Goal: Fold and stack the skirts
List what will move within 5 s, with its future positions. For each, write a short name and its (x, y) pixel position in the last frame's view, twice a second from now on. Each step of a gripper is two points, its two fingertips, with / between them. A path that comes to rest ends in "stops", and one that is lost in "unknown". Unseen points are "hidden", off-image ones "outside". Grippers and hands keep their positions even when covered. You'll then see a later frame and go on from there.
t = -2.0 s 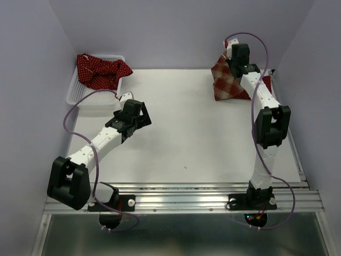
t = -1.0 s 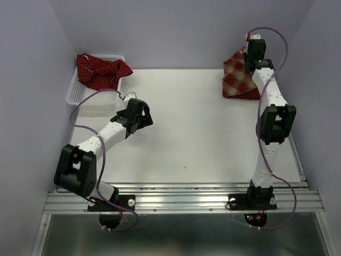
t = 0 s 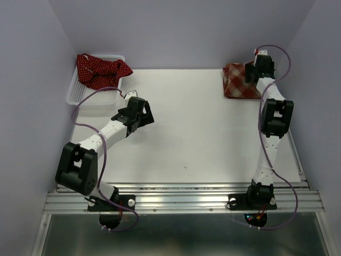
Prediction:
red polka-dot skirt: (101, 72) (101, 72) (101, 72) (102, 72) (103, 71) (105, 73) (99, 35) (158, 109) (180, 139) (182, 141) (183, 141)
robot's left gripper: (133, 123)/(149, 118) (132, 118)/(148, 112) (101, 90)/(118, 80) (86, 69)/(98, 59) (99, 79)/(107, 69) (106, 74)/(106, 74) (88, 21)/(88, 21) (156, 74)/(169, 72) (134, 138)/(149, 130) (128, 157)/(142, 146) (137, 152)/(143, 148)
robot's right gripper: (252, 78)/(268, 77) (256, 63)/(274, 64) (220, 109)/(236, 111) (219, 113)/(235, 117) (218, 116)/(233, 120) (217, 117)/(233, 121) (219, 112)/(234, 116) (227, 118)/(242, 124) (224, 131)/(239, 137) (204, 152)/(219, 153) (189, 150)/(205, 148)

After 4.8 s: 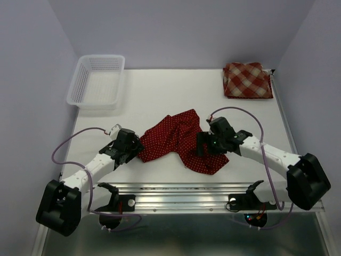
red polka-dot skirt: (182, 141) (183, 141) (182, 135) (179, 127) (187, 134) (194, 140) (194, 140) (195, 139) (195, 138) (197, 127) (197, 119)
robot's left gripper: (133, 155)/(143, 147) (142, 149)/(142, 149) (138, 133)/(138, 133) (126, 106)/(126, 106) (140, 118)/(152, 110) (131, 131)/(145, 121) (131, 141)/(145, 133) (131, 143)/(146, 136) (136, 139)/(151, 133) (139, 136)/(154, 130) (145, 130)/(161, 126)
robot's right gripper: (195, 153)/(211, 152) (192, 147)/(203, 146) (199, 132)/(199, 132) (239, 92)/(239, 92) (221, 93)/(222, 94) (203, 112)/(221, 110) (178, 163)/(194, 156) (176, 168)/(193, 162) (186, 170)/(205, 167) (200, 150)/(217, 147) (203, 127)/(220, 123)

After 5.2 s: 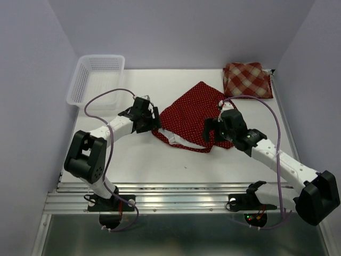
red polka-dot skirt: (196, 119) (196, 119) (198, 119) (199, 119) (193, 121) (186, 122) (182, 124) (181, 124) (181, 124) (183, 113) (175, 114)
robot's left gripper: (148, 130)/(161, 127) (151, 125)/(164, 123) (159, 126)/(159, 126) (159, 116)/(159, 116) (156, 122)/(156, 122) (152, 123)/(152, 123) (150, 123)/(150, 123) (149, 127)/(149, 127) (148, 127)/(148, 127) (138, 106)/(138, 106) (122, 75)/(122, 75)
robot's right gripper: (202, 134)/(219, 132) (203, 141)/(219, 141) (204, 144)/(221, 144) (203, 155)/(218, 157) (196, 152)/(207, 154) (201, 152)/(206, 153) (196, 152)/(204, 153) (195, 156)/(204, 156) (191, 152)/(198, 152) (213, 119)/(213, 119) (230, 80)/(230, 80)

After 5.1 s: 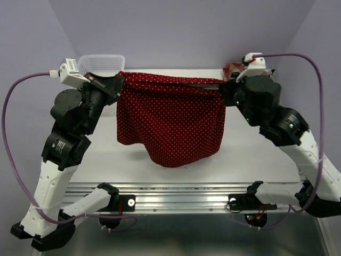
red polka-dot skirt: (172, 116) (177, 84) (178, 90) (191, 140) (192, 141) (191, 135) (189, 130) stops
robot's left gripper: (123, 75)/(123, 75) (135, 42)/(135, 42) (139, 121)/(143, 118) (128, 132)/(142, 124) (149, 140)/(163, 133) (152, 129)/(166, 123) (145, 122)/(159, 116) (119, 117)/(134, 108) (113, 125)/(128, 115) (115, 125)/(130, 115) (128, 131)/(141, 122)
robot's right gripper: (222, 83)/(222, 83) (221, 47)/(221, 47) (213, 130)/(221, 130) (214, 136)/(230, 137) (214, 143)/(231, 148) (212, 144)/(229, 148) (208, 138)/(224, 141) (166, 162)/(181, 151) (159, 168)/(172, 158) (167, 165)/(168, 165) (168, 170)/(168, 170)

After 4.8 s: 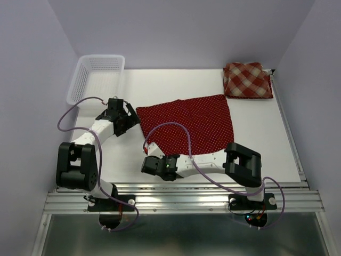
red polka-dot skirt: (188, 131) (189, 131) (186, 133) (179, 137) (175, 137) (178, 132) (182, 131) (186, 131) (189, 132) (190, 133) (191, 134)
robot's left gripper: (126, 131)/(139, 122) (131, 121)/(142, 115) (139, 115)/(139, 115) (125, 109)/(125, 109) (122, 108)/(122, 108) (144, 81)/(144, 81) (172, 75)/(172, 75) (191, 78)/(191, 78) (203, 90)/(203, 90) (202, 98)/(203, 98) (195, 92)/(210, 90)
robot's right gripper: (167, 169)/(167, 169) (168, 171)/(168, 171) (168, 172)/(168, 172) (161, 178)/(161, 178) (161, 174)/(161, 174) (183, 152)/(183, 152) (195, 148)/(195, 148) (202, 153)/(202, 153) (206, 161)/(206, 161) (206, 162)/(208, 162) (198, 148)/(216, 148)

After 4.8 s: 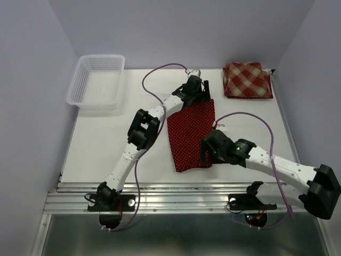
red polka-dot skirt: (191, 134) (191, 134) (190, 134) (187, 133) (179, 133) (176, 138) (176, 139) (176, 139) (177, 138) (180, 136) (186, 131)
robot's left gripper: (195, 98)/(209, 96) (184, 75)/(202, 73) (173, 111)/(188, 110) (162, 116)/(177, 113) (151, 142)/(165, 135) (154, 157)/(168, 149) (138, 143)/(153, 134) (132, 147)/(146, 137) (139, 144)/(147, 140) (148, 143)/(149, 142) (157, 141)/(158, 140)
robot's right gripper: (200, 159)/(216, 159) (195, 144)/(213, 143) (185, 155)/(202, 151) (185, 152)/(201, 152) (189, 133)/(202, 132) (186, 127)/(197, 121) (205, 114)/(221, 112) (206, 128)/(221, 128) (205, 130)/(211, 130) (213, 128)/(213, 128) (215, 117)/(215, 117)

